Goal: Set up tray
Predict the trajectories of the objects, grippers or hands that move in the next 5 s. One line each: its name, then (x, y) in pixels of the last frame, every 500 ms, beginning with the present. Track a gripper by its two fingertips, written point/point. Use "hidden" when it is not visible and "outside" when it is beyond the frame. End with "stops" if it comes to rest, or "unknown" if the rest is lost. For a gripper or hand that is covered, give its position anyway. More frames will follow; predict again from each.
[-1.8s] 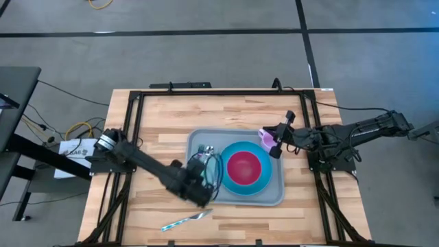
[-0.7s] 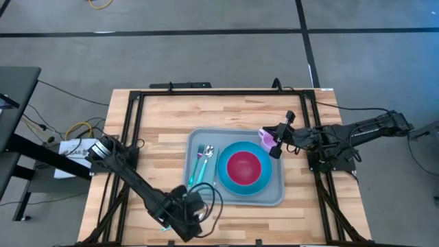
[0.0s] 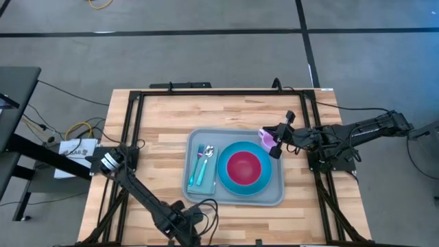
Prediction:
robot's left gripper: (190, 226)/(193, 232) (187, 220)/(190, 226) (184, 214)/(186, 219) (185, 213)/(187, 217) (187, 215)/(187, 215) (188, 215)/(188, 215) (188, 209)/(189, 214) (184, 211)/(186, 219) (184, 216)/(188, 224) (177, 219)/(180, 227) (177, 219)/(180, 226)

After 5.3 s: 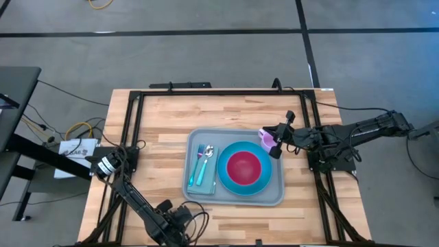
knife with teal patterned handle: hidden hidden (209, 230) (209, 231) (205, 232) (204, 232) (203, 231) (203, 231) (200, 226) hidden hidden
robot's left gripper: (178, 222)/(179, 224) (196, 221)/(196, 221) (203, 210)/(203, 210) (203, 213)/(203, 214) (206, 228)/(209, 235) (201, 242)/outside (202, 233)/(205, 240) (202, 228)/(204, 231) (202, 220)/(203, 220) (199, 209)/(199, 209) (204, 232)/(204, 233)

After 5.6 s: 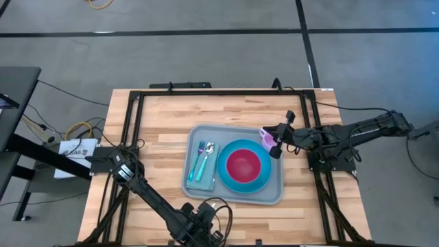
knife with teal patterned handle: hidden hidden hidden (200, 225) (200, 224) (203, 226) (206, 227) (205, 216) (213, 183) (212, 176) (209, 169)
robot's left gripper: (208, 223)/(208, 223) (203, 224)/(208, 228) (202, 227)/(207, 231) (201, 234)/(205, 239) (200, 232)/(205, 237) (201, 232)/(202, 232) (206, 238)/(207, 238) (197, 210)/(198, 210) (212, 180)/(212, 180) (208, 179)/(209, 179) (204, 175)/(205, 176)

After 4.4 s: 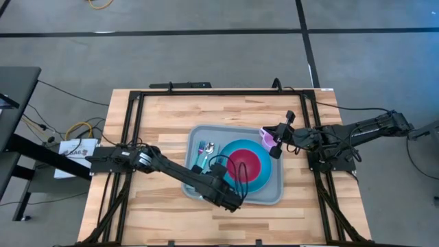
knife with teal patterned handle: (213, 178) (209, 169) (210, 167) stops
robot's left gripper: (211, 178)/(212, 179) (205, 176)/(205, 176) (200, 171)/(201, 171) (209, 163)/(209, 163) (211, 165)/(212, 165) (210, 164)/(211, 165) (211, 161)/(212, 161) (210, 162)/(211, 163) (210, 165)/(211, 165) stops

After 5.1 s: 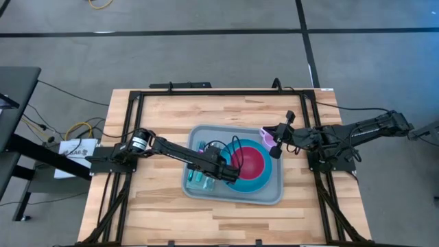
robot's left gripper: (209, 166)/(211, 166) (208, 163)/(210, 164) (221, 150)/(223, 152) (220, 155)/(221, 158) (197, 140)/(199, 143) (167, 127)/(169, 129) (175, 143)/(176, 145) (167, 139)/(167, 142) (167, 138)/(167, 141) (168, 141)/(168, 144) (169, 144)/(169, 147)
robot's right gripper: (263, 128)/(263, 128) (263, 128)/(263, 128) (263, 128)/(263, 128) (263, 128)/(263, 128) (263, 128)/(263, 128) (264, 128)/(264, 128) (264, 128)/(264, 128) (262, 122)/(262, 122) (265, 110)/(265, 110) (265, 121)/(265, 121) (280, 129)/(280, 129)

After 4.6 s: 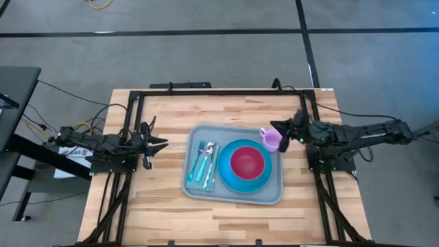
robot's right gripper: (270, 122)/(270, 122) (281, 129)/(281, 129) (279, 132)/(279, 132) stops

